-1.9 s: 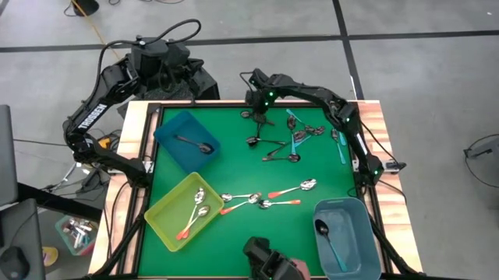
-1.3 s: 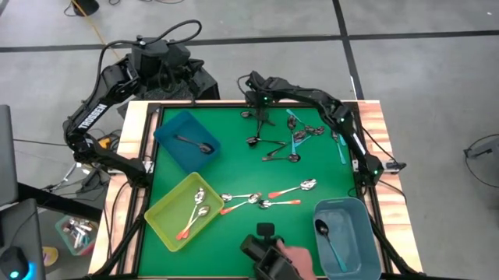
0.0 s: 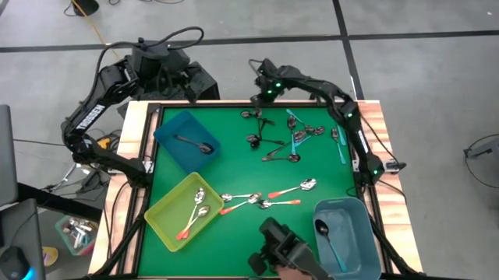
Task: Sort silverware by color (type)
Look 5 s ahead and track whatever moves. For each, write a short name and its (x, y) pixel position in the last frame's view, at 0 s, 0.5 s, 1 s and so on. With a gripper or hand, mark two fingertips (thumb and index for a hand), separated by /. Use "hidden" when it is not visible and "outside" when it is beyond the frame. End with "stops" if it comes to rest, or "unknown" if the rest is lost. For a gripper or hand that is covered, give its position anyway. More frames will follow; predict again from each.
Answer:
black-handled spoon: (257, 117) (257, 117) (257, 117) (256, 121) (255, 124) (254, 128) (254, 128) (254, 131) (260, 137) stops
human hand: (276, 268)/(290, 263) (284, 275)/(298, 271) (275, 274)/(290, 270) (277, 275)/(288, 269) (278, 277)/(285, 268) (279, 278)/(283, 268) (277, 276)/(275, 262) (279, 278)/(275, 268) (289, 278)/(286, 276) outside outside
robot's right gripper: (259, 106)/(259, 106) (266, 108)/(266, 108) (259, 111)/(259, 111) (253, 122)/(253, 122) (261, 116)/(261, 116) (263, 124)/(263, 124) (255, 120)/(255, 120) (259, 130)/(259, 130) (267, 133)/(267, 133) (259, 149)/(259, 149) (258, 132)/(263, 126)

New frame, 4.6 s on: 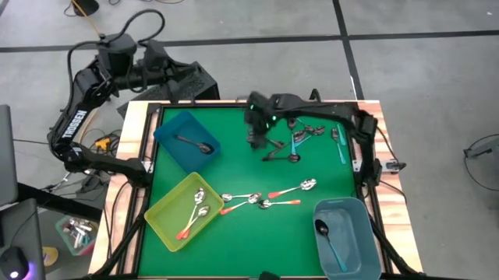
black-handled spoon: (261, 138) (261, 138) (262, 138) (263, 139) (254, 139) (239, 139) (221, 134) (202, 125) (186, 128) (189, 134) (196, 136)
robot's left gripper: (193, 68)/(193, 68) (192, 68)/(192, 68) (190, 66)/(190, 66) (190, 67)/(190, 67) (190, 71)/(190, 71) (189, 73)/(189, 73) (176, 69)/(176, 69) (125, 58)/(125, 58) (121, 66)/(121, 66) (141, 88)/(141, 88) (134, 100)/(134, 100)
robot's right gripper: (254, 132)/(254, 132) (258, 134)/(265, 126) (263, 141)/(268, 133) (266, 143)/(268, 140) (267, 141)/(267, 140) (250, 142)/(250, 142) (218, 130)/(218, 130) (202, 119)/(202, 119) (185, 128)/(185, 128) (187, 134)/(188, 134) (197, 138)/(197, 138)

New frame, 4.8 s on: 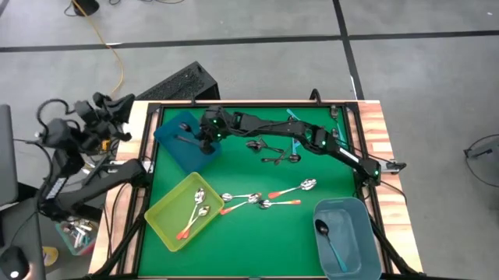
black-handled spoon: (264, 147) (264, 147) (264, 147) (264, 147) (264, 147) (264, 147) (264, 147) (264, 147) (263, 148) (260, 147) (248, 138)
robot's left gripper: (135, 96)/(135, 96) (137, 105)/(137, 105) (142, 107)/(142, 107) (142, 107)/(142, 107) (140, 105)/(140, 105) (143, 105)/(143, 105) (148, 104)/(148, 104) stops
robot's right gripper: (195, 137)/(196, 137) (200, 140)/(200, 140) (203, 141)/(203, 141) (203, 142)/(204, 139) (221, 111)/(223, 107) (265, 121)/(267, 116) (265, 146)/(266, 142) (260, 148)/(262, 143) (261, 152)/(262, 148) (262, 151)/(262, 151) (256, 134)/(256, 134)

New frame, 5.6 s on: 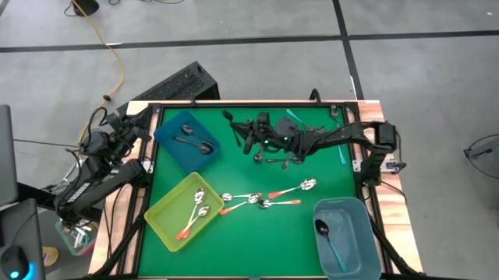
black-handled spoon: (232, 127) (217, 126) (203, 125) (185, 127) (190, 132) (193, 136) (195, 139) (196, 143) (193, 149) (192, 155) (191, 156)
robot's right gripper: (231, 124)/(231, 124) (208, 131)/(208, 131) (202, 121)/(202, 121) (180, 126)/(180, 126) (188, 133)/(188, 132) (192, 131)/(192, 131) (194, 136)/(194, 136) (198, 139)/(199, 138) (197, 140)/(199, 138) (205, 113)/(207, 109) (283, 96)/(288, 91)

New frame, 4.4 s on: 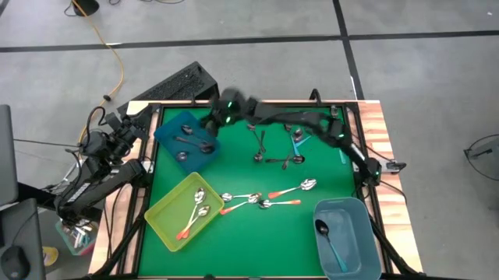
black-handled spoon: (287, 159) (287, 159) (287, 159) (287, 159) (287, 159) (286, 159) (286, 159) (285, 159) (276, 169) (269, 179) (268, 181)
teal-handled spoon: (292, 135) (292, 135) (292, 135) (292, 135) (292, 135) (291, 137) (289, 139) (287, 141) (290, 131) (313, 139) (336, 184)
robot's right gripper: (197, 124)/(199, 120) (267, 91)/(272, 87) (293, 124)/(299, 120) (283, 142)/(288, 139) (282, 138)/(287, 135) (288, 133)/(293, 131) (287, 139)/(292, 137) (288, 140)/(289, 139) (283, 116)/(283, 116) (311, 119)/(311, 119) (329, 169)/(329, 169)

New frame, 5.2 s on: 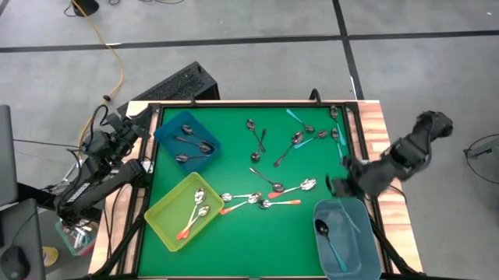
teal-handled spoon: (342, 207) (345, 226) (349, 245) (343, 245) (338, 244) stops
robot's right gripper: (333, 197)/(333, 197) (332, 238)/(332, 238) (346, 233)/(346, 233) (344, 234)/(344, 234) (339, 232)/(339, 232) (339, 233)/(339, 233) (338, 233)/(341, 232) (333, 236)/(339, 233) (335, 232)/(340, 230) (309, 188)/(312, 186) (300, 149)/(304, 147)

